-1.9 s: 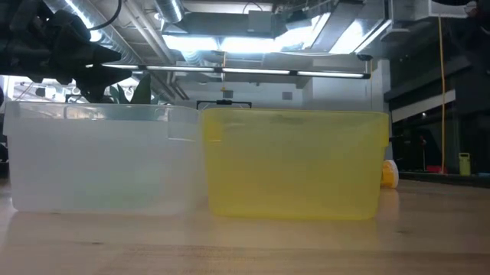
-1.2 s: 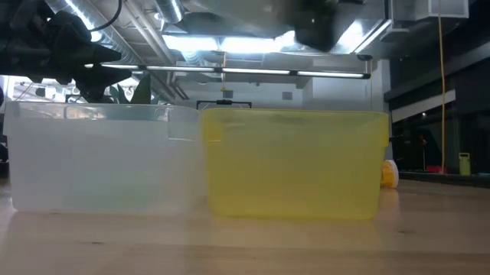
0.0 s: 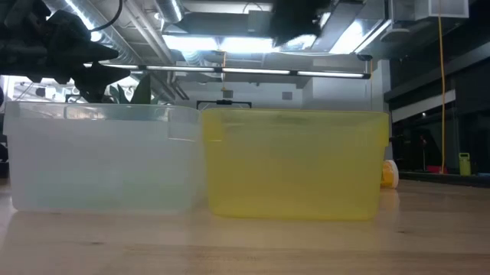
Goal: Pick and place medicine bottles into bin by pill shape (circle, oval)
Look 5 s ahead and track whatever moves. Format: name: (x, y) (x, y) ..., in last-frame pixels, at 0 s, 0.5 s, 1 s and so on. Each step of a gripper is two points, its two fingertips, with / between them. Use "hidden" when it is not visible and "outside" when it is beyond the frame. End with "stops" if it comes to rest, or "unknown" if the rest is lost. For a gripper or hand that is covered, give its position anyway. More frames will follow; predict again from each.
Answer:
orange pill bottle: (381, 174) (381, 174) (381, 174) (381, 174) (381, 174) (381, 174) (380, 174) (377, 173) (374, 172) (324, 124) (287, 96)
robot's right gripper: (264, 24)/(269, 36) (356, 34)/(358, 39) (373, 58)/(376, 56) (373, 91)/(377, 91) (348, 93)/(353, 93) (345, 99)/(349, 103) (359, 129)/(356, 134) (364, 155)/(359, 157) (361, 162)/(361, 163) (307, 117)/(311, 124) (277, 66)/(276, 85)

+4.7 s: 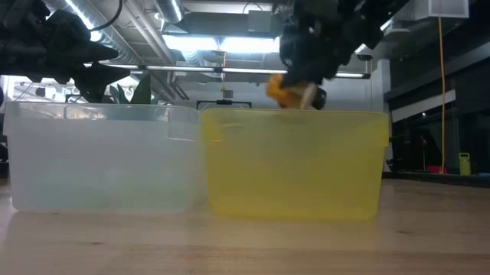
orange pill bottle: (292, 93) (284, 97) (285, 113) (309, 161) stops
robot's right gripper: (278, 77)/(279, 92) (270, 84)/(272, 102) (263, 84)/(265, 108) (252, 75)/(254, 99) (266, 113)/(266, 118) (274, 121)/(273, 125) (274, 145)/(270, 147) (271, 164)/(265, 165) (266, 162)/(263, 162) (264, 119)/(263, 124) (281, 106)/(277, 115)

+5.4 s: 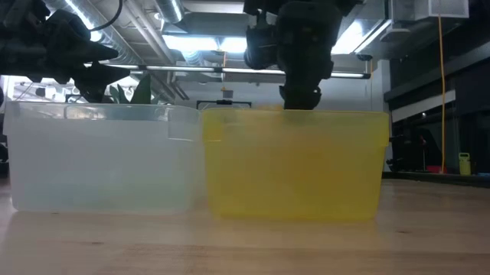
yellow plastic bin: (295, 163) (295, 163) (295, 163) (295, 163) (295, 163) (295, 163) (295, 163) (295, 163) (306, 163) (323, 162) (323, 163)
orange pill bottle: (309, 161) (317, 164) (320, 165) (320, 165) (320, 165) (320, 165) (320, 165) (320, 165) (328, 166) (340, 168) (340, 168)
robot's right gripper: (288, 104)/(288, 117) (284, 105)/(281, 116) (223, 89)/(224, 93) (225, 100)/(227, 107) (235, 125)/(231, 127) (245, 153)/(242, 151) (254, 161)/(251, 159) (259, 152)/(259, 152) (241, 117)/(240, 121) (245, 114)/(244, 114) (255, 72)/(253, 82)

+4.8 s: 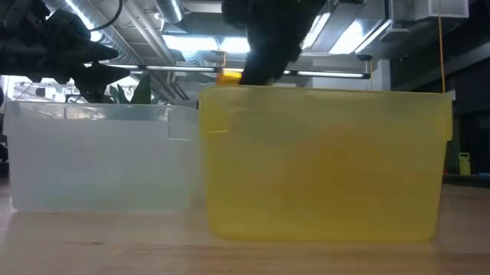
yellow plastic bin: (323, 163) (323, 163) (317, 163) (308, 163) (302, 163) stops
orange pill bottle: (340, 168) (340, 168) (337, 167) (333, 165) stops
robot's right gripper: (241, 90)/(242, 93) (283, 102)/(279, 111) (280, 125)/(277, 132) (266, 127)/(267, 132) (262, 104)/(264, 114) (197, 58)/(206, 73) (176, 47)/(191, 62) (174, 85)/(191, 93) (176, 119)/(197, 124) (190, 139)/(212, 142) (200, 154)/(220, 155)

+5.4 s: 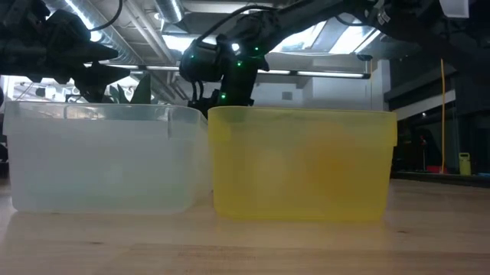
orange pill bottle: hidden hidden (251, 99) (273, 80) (272, 141) (269, 185) stops
robot's right gripper: (207, 156)/(224, 156) (216, 146)/(226, 144) (258, 92)/(268, 90) (284, 63)/(293, 69) (284, 50)/(298, 66) (287, 46)/(298, 65) (299, 33)/(305, 44) outside/(238, 20) (300, 41)/(301, 48) (327, 31)/(332, 42) (293, 32)/(301, 55)

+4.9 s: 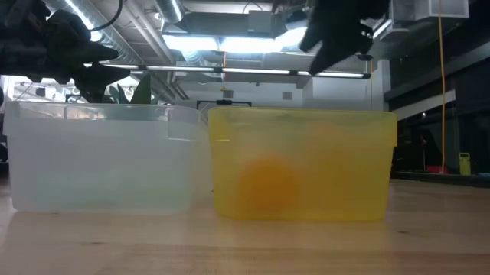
yellow plastic bin: (302, 163) (302, 163) (302, 163) (302, 163) (302, 163) (304, 164) (313, 164) stops
orange pill bottle: (329, 164) (329, 164) (329, 164) (329, 164) (329, 164) (322, 165) (314, 168) (314, 168) (314, 168) (317, 173) (323, 182)
orange pill bottle: (269, 185) (271, 185) (271, 185) (272, 185) (273, 185) (274, 185) (279, 185) (279, 185) (279, 185) (272, 185) (259, 185)
robot's right gripper: (304, 40)/(311, 61) (282, 51)/(289, 73) (308, 77)/(308, 84) (324, 101)/(324, 101) (306, 109)/(306, 110) (283, 119)/(283, 119) (278, 117)/(278, 117) (274, 103)/(274, 103) (312, 107)/(312, 107) (326, 122)/(326, 122) (294, 98)/(293, 99)

